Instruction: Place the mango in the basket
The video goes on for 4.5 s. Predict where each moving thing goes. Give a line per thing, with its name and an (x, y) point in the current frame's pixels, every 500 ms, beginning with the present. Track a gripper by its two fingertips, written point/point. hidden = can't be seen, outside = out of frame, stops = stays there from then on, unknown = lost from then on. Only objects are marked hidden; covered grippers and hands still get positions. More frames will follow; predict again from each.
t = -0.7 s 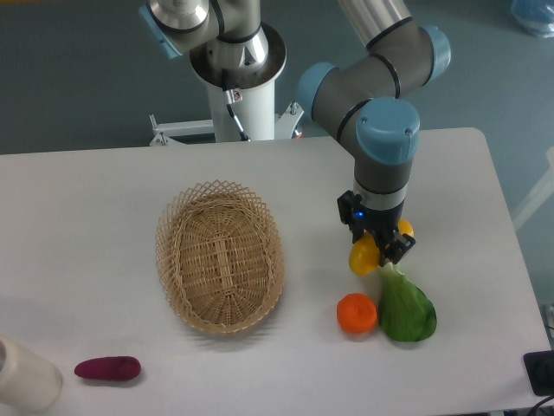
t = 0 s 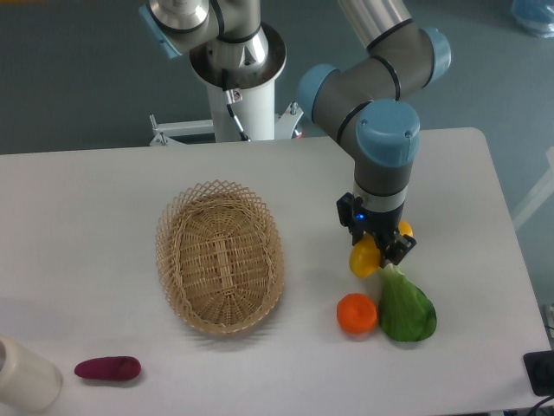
yellow mango: (379, 248) (364, 259) (325, 269) (273, 255) (247, 251) (228, 252) (216, 253) stops
gripper: (384, 262)/(359, 244) (374, 268)/(348, 250) (335, 285)/(310, 266) (269, 275)/(248, 255) (233, 253)/(215, 231) (222, 247)/(203, 221) (245, 255)/(217, 223) (306, 262)/(269, 234) (388, 249)/(349, 219) (417, 247)/(380, 215)

